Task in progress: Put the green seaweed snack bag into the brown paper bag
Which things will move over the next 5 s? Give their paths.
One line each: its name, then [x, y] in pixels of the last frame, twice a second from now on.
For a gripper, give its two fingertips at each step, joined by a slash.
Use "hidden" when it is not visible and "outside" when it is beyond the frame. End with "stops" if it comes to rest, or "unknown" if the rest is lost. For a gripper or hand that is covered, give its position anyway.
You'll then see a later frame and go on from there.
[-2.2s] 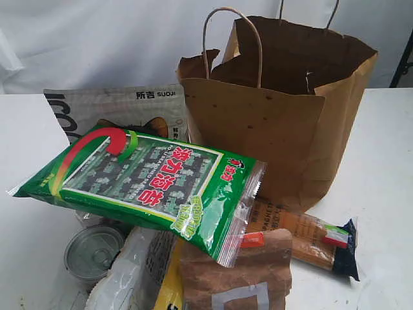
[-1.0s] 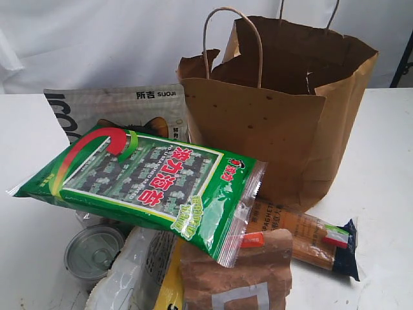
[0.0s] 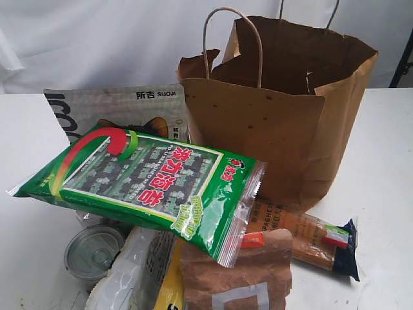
green seaweed snack bag: [146, 186] [146, 186] [146, 186] [146, 186] [146, 186] [146, 186] [146, 186] [140, 186] [146, 183] [172, 173] [222, 149]
robot's right gripper: outside [377, 172]/[377, 172] [320, 179]/[326, 184] [286, 163]/[316, 196] [258, 163]/[282, 192] [221, 172]/[251, 192] [202, 166]/[232, 186] [205, 170]/[222, 178] [212, 170]/[213, 171] [218, 119]/[219, 119] [229, 99]/[230, 99]

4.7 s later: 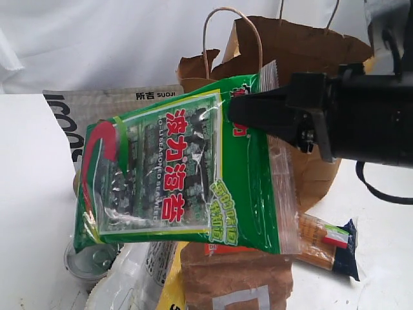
green seaweed snack bag: [188, 166] [252, 134] [305, 120] [322, 178] [326, 211] [320, 228] [307, 225] [290, 207] [299, 167] [329, 67] [336, 1]
white and yellow plastic packet: [147, 266] [147, 266] [149, 267] [157, 271] [161, 273] stops
robot's right gripper: [222, 110]/[222, 110] [238, 60]/[239, 61] outside [305, 94]/[305, 94] [290, 152]/[290, 152] [290, 165]/[290, 165] [269, 174]/[318, 171] [262, 212]/[309, 202] [302, 197]/[313, 194] [357, 63]/[369, 59] outside

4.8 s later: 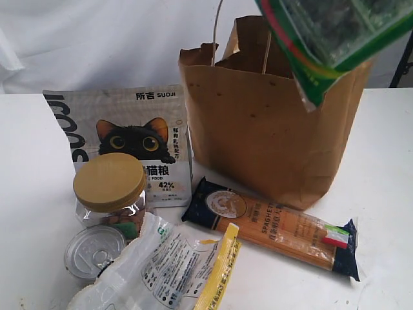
green seaweed snack bag: [345, 0] [322, 3] [298, 6] [291, 15] [293, 28] [287, 69] [273, 110] [268, 115] stops
robot's right gripper: outside outside outside outside [312, 43]/[320, 38] [301, 50]/[317, 40] [293, 12]/outside outside [381, 63]/[381, 63] [398, 73]/[398, 73] outside

